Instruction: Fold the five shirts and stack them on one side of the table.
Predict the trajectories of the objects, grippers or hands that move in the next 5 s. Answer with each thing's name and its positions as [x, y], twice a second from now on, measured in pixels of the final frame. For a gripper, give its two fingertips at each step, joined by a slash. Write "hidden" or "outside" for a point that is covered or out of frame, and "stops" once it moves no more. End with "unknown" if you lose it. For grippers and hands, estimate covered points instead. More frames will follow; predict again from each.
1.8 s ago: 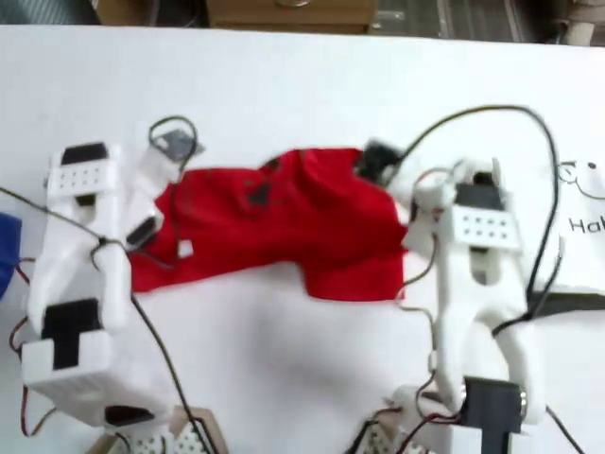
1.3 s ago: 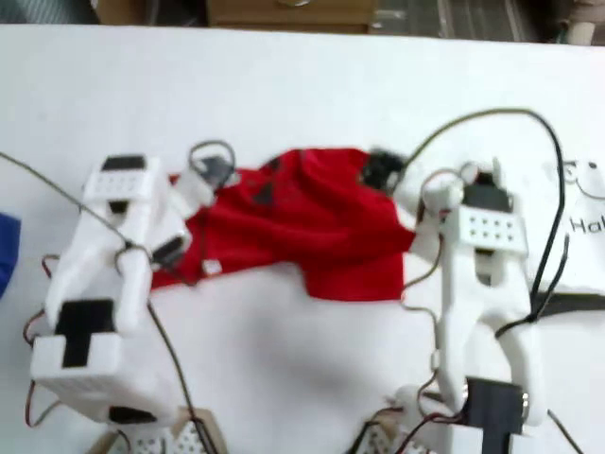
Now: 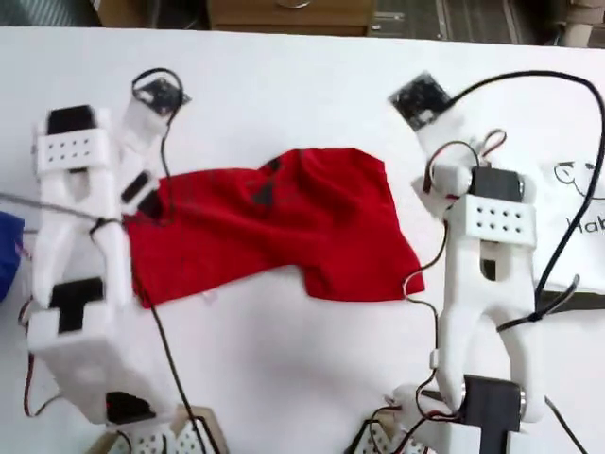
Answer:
red shirt: [269, 228] [269, 228] [269, 228] [269, 217] [269, 215] [269, 214] [269, 212] [269, 211] stops
left gripper: [160, 219]/[121, 200] [173, 223]/[128, 202] [177, 222]/[130, 201] [171, 219]/[123, 199] [162, 204]/[114, 188] [178, 219]/[129, 200] [175, 217]/[128, 198] [181, 234]/[130, 211] [165, 274]/[115, 246] [152, 270]/[101, 244] [146, 257]/[95, 236]
right gripper: [444, 219]/[469, 208] [382, 199]/[406, 187] [353, 187]/[372, 177] [373, 171]/[391, 165] [352, 162]/[378, 152] [346, 171]/[370, 161] [372, 155]/[397, 145] [391, 151]/[416, 141] [395, 143]/[420, 134] [400, 182]/[425, 174] [390, 214]/[415, 204]

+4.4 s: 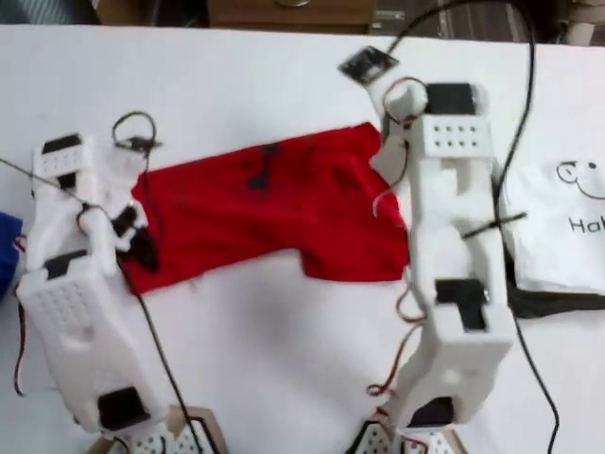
left gripper: [153, 272]/[102, 246] [147, 259]/[96, 238] [141, 246]/[91, 230] [135, 233]/[85, 221] [152, 224]/[99, 221] [156, 222]/[104, 222] stops
right gripper: [402, 176]/[427, 168] [392, 207]/[417, 198] [382, 239]/[406, 228] [372, 270]/[396, 258] [349, 280]/[369, 262] [334, 286]/[353, 266] [340, 295]/[356, 272] [351, 304]/[364, 279] [352, 301]/[364, 274] [354, 289]/[365, 263] [348, 286]/[356, 262]

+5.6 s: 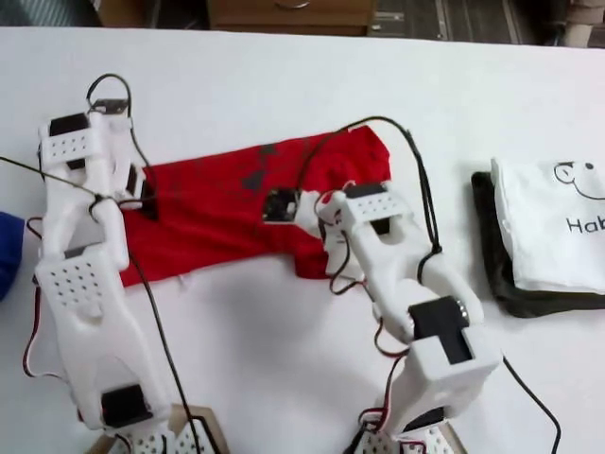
red shirt: [261, 209] [259, 205] [249, 198] stops
right gripper: [351, 257]/[354, 243] [359, 236]/[362, 225] [356, 190]/[359, 180] [346, 173]/[350, 163] [336, 165]/[339, 154] [337, 163]/[343, 143] [321, 169]/[326, 147] [293, 176]/[296, 153] [295, 178]/[299, 155] [335, 161]/[344, 140] [368, 159]/[382, 140]

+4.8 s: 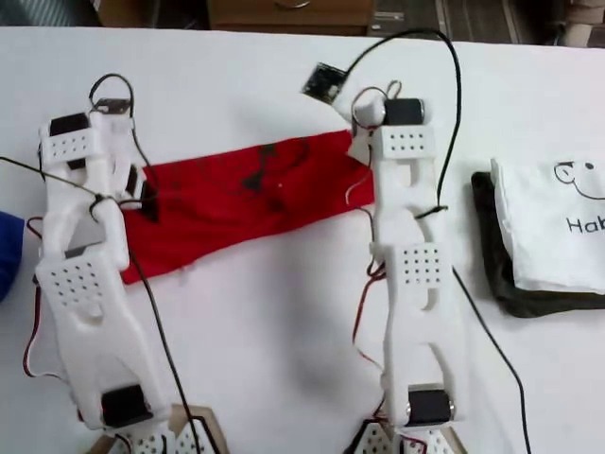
red shirt: [246, 198] [246, 198] [246, 198] [248, 197] [248, 197] [245, 198] [243, 199] [242, 200] [242, 200] [232, 201] [207, 205]
left gripper: [156, 221]/[104, 222] [156, 221]/[104, 222] [156, 221]/[104, 222] [156, 221]/[104, 222] [158, 225]/[105, 222] [150, 224]/[98, 225] [141, 228]/[91, 234] [138, 236]/[89, 242] [139, 237]/[90, 243] [125, 235]/[84, 239] [87, 229]/[69, 231]
right gripper: [372, 161]/[386, 142] [363, 155]/[378, 136] [359, 162]/[374, 143] [368, 168]/[382, 149] [346, 154]/[362, 136] [343, 139]/[360, 121] [380, 129]/[398, 113] [405, 123]/[424, 107] stops

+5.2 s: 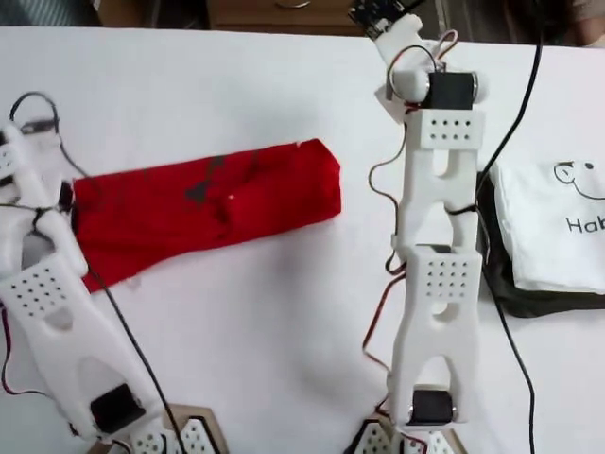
red shirt: [198, 207] [223, 201] [249, 194] [274, 187] [274, 187] [274, 187] [276, 189] [284, 194] stops
left gripper: [72, 226]/[62, 228] [153, 211]/[143, 210] [234, 195]/[224, 192] [315, 180]/[304, 174] [283, 169]/[259, 161] [251, 158]/[214, 147] [263, 172]/[224, 157] [296, 187]/[257, 168] [315, 188]/[275, 168] stops
right gripper: [404, 120]/[423, 105] [455, 122]/[475, 112] [506, 124]/[528, 119] [558, 126]/[580, 126] stops

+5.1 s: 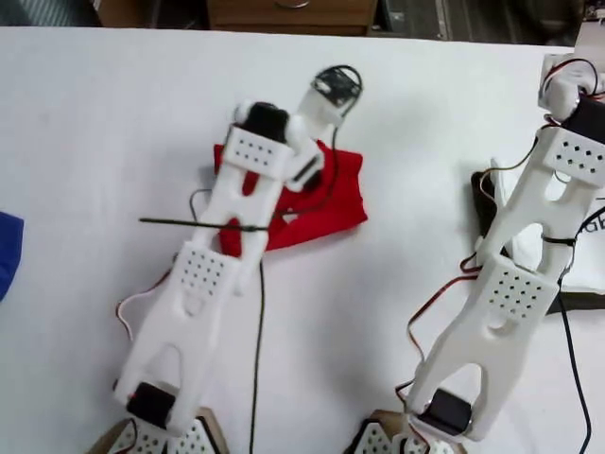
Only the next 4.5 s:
red shirt: [287, 196] [290, 204] stops
left gripper: [315, 189]/[275, 169] [340, 203]/[303, 179] [344, 215]/[312, 187] [310, 185]/[274, 162] [245, 160]/[202, 144] [174, 158]/[127, 147] [127, 160]/[78, 161] stops
right gripper: [554, 124]/[577, 124] [554, 124]/[577, 124] [554, 124]/[577, 124] [555, 123]/[577, 123] [467, 128]/[490, 123] [345, 142]/[368, 128] [332, 168]/[350, 147] [344, 171]/[355, 149] [336, 174]/[343, 158] [334, 170]/[339, 160]

